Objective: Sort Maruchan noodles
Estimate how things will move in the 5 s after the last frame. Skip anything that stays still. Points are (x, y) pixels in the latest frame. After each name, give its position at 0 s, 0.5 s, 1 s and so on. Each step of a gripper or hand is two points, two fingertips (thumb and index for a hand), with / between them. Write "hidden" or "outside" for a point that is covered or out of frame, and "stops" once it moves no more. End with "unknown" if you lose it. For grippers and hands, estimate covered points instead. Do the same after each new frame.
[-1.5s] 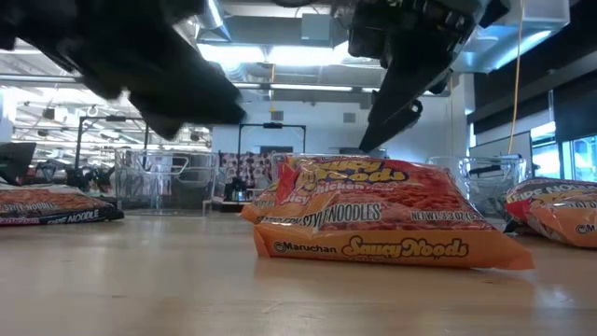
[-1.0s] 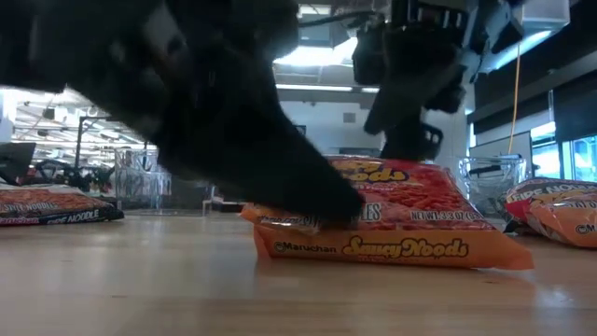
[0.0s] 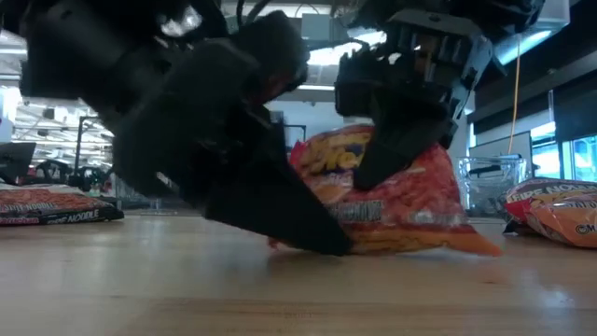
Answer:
orange Saucy Noods packet: (381, 194) (399, 180) (418, 166) (430, 161) (421, 182) (421, 189) (425, 192) stops
robot's left gripper: (341, 242)/(348, 247) (233, 130)/(224, 123) (225, 124)/(222, 120) (222, 140)/(218, 137) (223, 139)/(219, 135) (229, 131)/(225, 127) (231, 126)/(226, 121) (230, 124)/(226, 118) (236, 105)/(231, 95) (253, 133)/(245, 121) (262, 131)/(257, 119)
robot's right gripper: (362, 186)/(361, 204) (388, 106)/(383, 116) (422, 117)/(423, 115) (422, 168)/(423, 166) (418, 191)/(418, 188) (419, 195)/(419, 187) (428, 189)/(431, 180) (423, 138)/(429, 133) (481, 108)/(477, 117) outside (482, 230)/(481, 230)

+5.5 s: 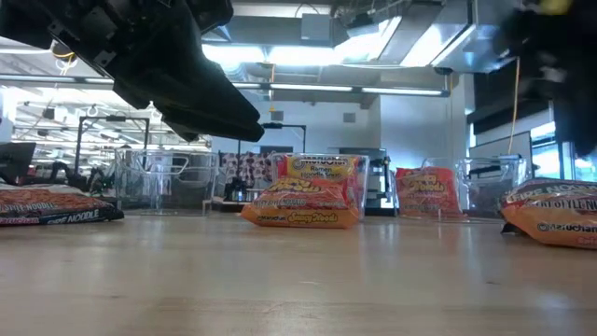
orange Saucy Noods packet: (561, 218) (527, 226) (384, 222) (388, 221) (395, 220) (399, 214) (399, 204) (399, 195) (387, 128) (413, 135) (450, 164)
robot's left gripper: (262, 133)/(258, 121) (272, 114)/(269, 99) (285, 108)/(285, 93) (354, 184)/(363, 180) (346, 251)/(356, 253) (345, 253)/(355, 256) (345, 254)/(354, 257) (341, 237)/(348, 239) (259, 135)/(254, 134) (215, 124)/(209, 119) (214, 124)/(209, 118)
robot's right gripper: outside/(595, 158) (567, 210)/(566, 211) (397, 166)/(397, 169) (384, 168)/(392, 190) (393, 187)/(401, 218) (396, 200)/(408, 229) (377, 174)/(381, 230) (373, 196)/(371, 211) (372, 126)/(369, 135) (409, 115)/(408, 113) (445, 173)/(443, 171)

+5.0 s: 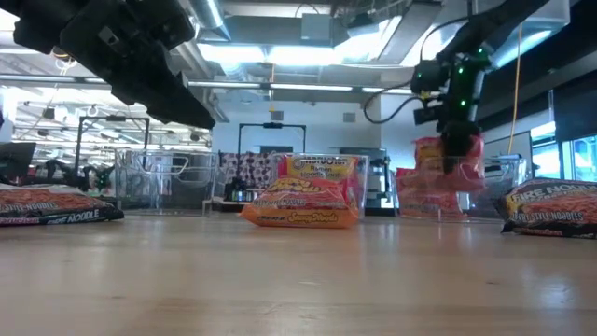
orange Saucy Noods packet: (450, 164) (444, 179) (438, 194) stops
orange Saucy Noods packet: (301, 204) (301, 204) (301, 204) (301, 204) (301, 204) (301, 204) (301, 204) (301, 204) (301, 204) (307, 208) (313, 211)
hand on the left: outside outside outside outside outside outside (26, 168)/(30, 174) (118, 168)/(121, 175) (200, 166)/(205, 173) outside outside
robot's left gripper: (214, 124)/(209, 118) (216, 121)/(211, 114) (216, 121)/(211, 115) (219, 118)/(214, 111) (225, 95)/(221, 86) (217, 110)/(212, 99) (118, 141)/(119, 137) (200, 114)/(201, 104) (273, 163)/(282, 159) (313, 205)/(322, 204) (333, 141)/(339, 134)
robot's right gripper: (445, 173)/(443, 171) (437, 194)/(435, 191) (433, 184)/(432, 177) (431, 148)/(434, 143) (385, 100)/(387, 106) (376, 34)/(362, 64) (407, 60)/(395, 89) (406, 61)/(394, 89) (391, 85)/(389, 104) (393, 107)/(390, 122) (373, 78)/(377, 110)

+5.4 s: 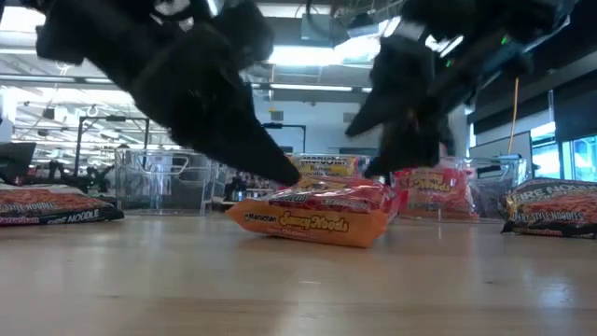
orange Saucy Noods packet: (317, 214) (321, 210) (326, 207) (342, 179) (375, 117) (432, 92) (444, 129) (448, 175) (447, 186) (451, 187) (452, 189)
robot's left gripper: (297, 180)/(300, 179) (295, 223)/(299, 226) (296, 223)/(300, 226) (291, 205)/(294, 206) (253, 135)/(250, 130) (261, 138)/(260, 133) stops
robot's right gripper: (345, 138)/(363, 175) (327, 158)/(343, 203) (303, 184)/(323, 229) (312, 192)/(316, 206) (366, 114)/(366, 125) (427, 88)/(427, 89) (441, 140)/(440, 136) (447, 186)/(444, 184) (446, 188)/(441, 180) (446, 179)/(443, 172) (440, 161)/(442, 156)

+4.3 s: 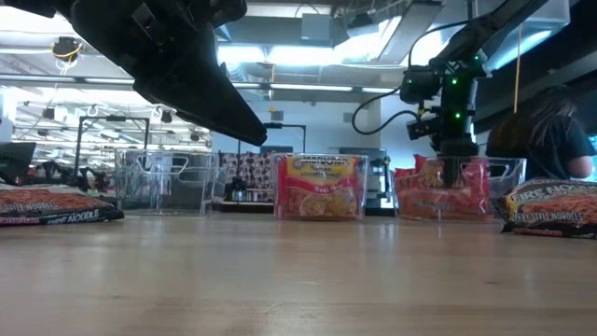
robot's right gripper: (445, 187)/(441, 178) (434, 160)/(435, 156) (437, 152)/(438, 146) (437, 151)/(436, 152) (431, 154)/(441, 158) (430, 156)/(442, 156) (428, 169)/(441, 168) (434, 184)/(443, 182) (446, 171)/(446, 171) (448, 167)/(448, 167) (433, 168)/(432, 167)

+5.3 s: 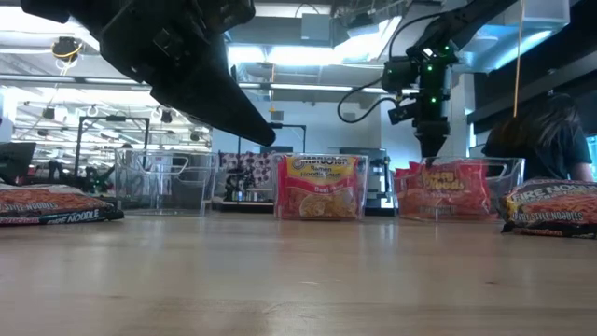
hand on the left: outside outside outside outside (562, 171)/(567, 175) (558, 167)/(562, 172) (553, 163)/(557, 168) (555, 155)/(559, 161) (567, 143)/(571, 148) (576, 142)/(581, 148) (580, 147)/(586, 152)
hand on the right: outside outside outside outside (573, 173)/(578, 176) (568, 169)/(574, 173) (564, 165)/(570, 169) (566, 159)/(572, 164) (575, 152)/(583, 156) (583, 150)/(590, 154) (587, 153)/(594, 156)
robot's left gripper: (274, 140)/(274, 139) (274, 140)/(274, 137) (88, 50)/(55, 18) outside outside outside outside outside (121, 192)/(107, 195) (153, 118)/(139, 110) (57, 207)/(34, 208)
robot's right gripper: (425, 167)/(425, 164) (416, 116)/(418, 119) (380, 34)/(368, 61) (346, 58)/(335, 93) (324, 70)/(320, 99) (323, 72)/(320, 100) (320, 75)/(318, 99) (324, 83)/(321, 105) (323, 83)/(321, 105) (295, 84)/(306, 121) (199, 142)/(231, 185)

